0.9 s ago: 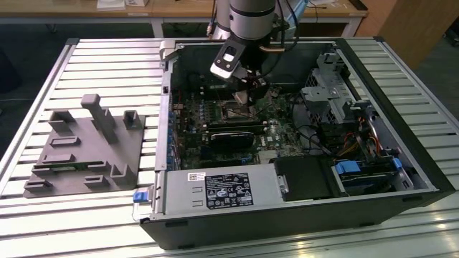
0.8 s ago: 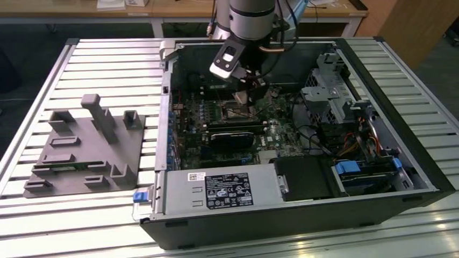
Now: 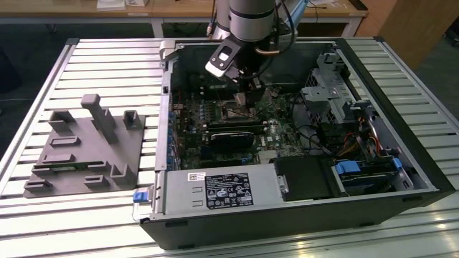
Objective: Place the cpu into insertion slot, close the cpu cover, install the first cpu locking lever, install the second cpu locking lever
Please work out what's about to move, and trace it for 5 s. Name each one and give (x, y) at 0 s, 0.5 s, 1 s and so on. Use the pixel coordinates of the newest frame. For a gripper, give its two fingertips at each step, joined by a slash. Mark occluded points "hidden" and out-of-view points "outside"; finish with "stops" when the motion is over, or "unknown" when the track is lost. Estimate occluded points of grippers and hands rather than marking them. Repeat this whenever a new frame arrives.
silver CPU chip: (242, 98) (242, 99) (242, 100) (241, 101) (241, 101) (240, 102) (240, 102) (238, 103) stops
gripper: (250, 111)/(245, 98) (249, 112)/(245, 99) (249, 112)/(245, 99) (249, 112)/(245, 99) (248, 113)/(244, 100) (247, 114)/(244, 101) (246, 114)/(242, 101) (243, 113)/(240, 101) stops

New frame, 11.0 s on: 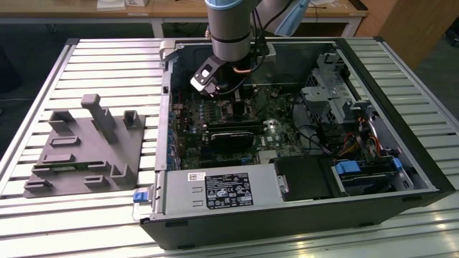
gripper: (239, 120)/(236, 106) (239, 120)/(236, 106) (239, 119)/(236, 107) (239, 119)/(236, 107) (239, 120)/(236, 106) (239, 119)/(236, 105) (239, 117)/(236, 103) (239, 117)/(236, 103) (239, 116)/(237, 105) (238, 113)/(237, 109) (238, 111)/(238, 110)

